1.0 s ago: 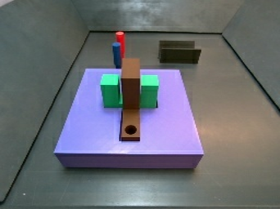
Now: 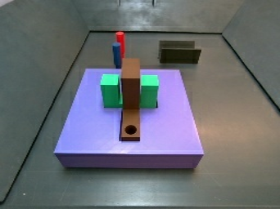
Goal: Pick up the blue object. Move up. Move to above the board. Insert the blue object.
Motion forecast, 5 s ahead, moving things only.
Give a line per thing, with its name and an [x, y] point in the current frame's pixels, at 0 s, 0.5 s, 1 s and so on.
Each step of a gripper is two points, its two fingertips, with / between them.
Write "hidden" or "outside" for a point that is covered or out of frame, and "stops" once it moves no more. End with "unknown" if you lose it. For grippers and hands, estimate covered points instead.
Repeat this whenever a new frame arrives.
blue peg: [117, 59] [117, 59] [117, 59] [117, 59] [118, 59] [120, 59] [120, 59] [122, 58] [123, 56] [121, 32] [119, 3]
gripper: [153, 4]/[120, 4] [149, 21]/[115, 21] [141, 37]/[108, 37] [138, 47]/[105, 46] [137, 51]/[104, 50] [129, 54]/[110, 54] [126, 53]/[112, 53] [129, 53]/[114, 52] [130, 50]/[115, 50] [130, 30]/[114, 30] outside

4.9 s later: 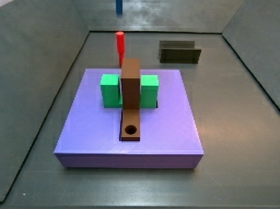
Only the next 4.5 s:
blue peg: [119, 3] hidden hidden hidden [120, 18] [131, 44] [141, 71] [142, 85] [136, 100] [134, 110]
gripper: outside outside outside outside outside [146, 43]/[115, 42] [158, 67]/[128, 63] [158, 79]/[130, 73] [149, 96]/[123, 89] [145, 107]/[121, 99]

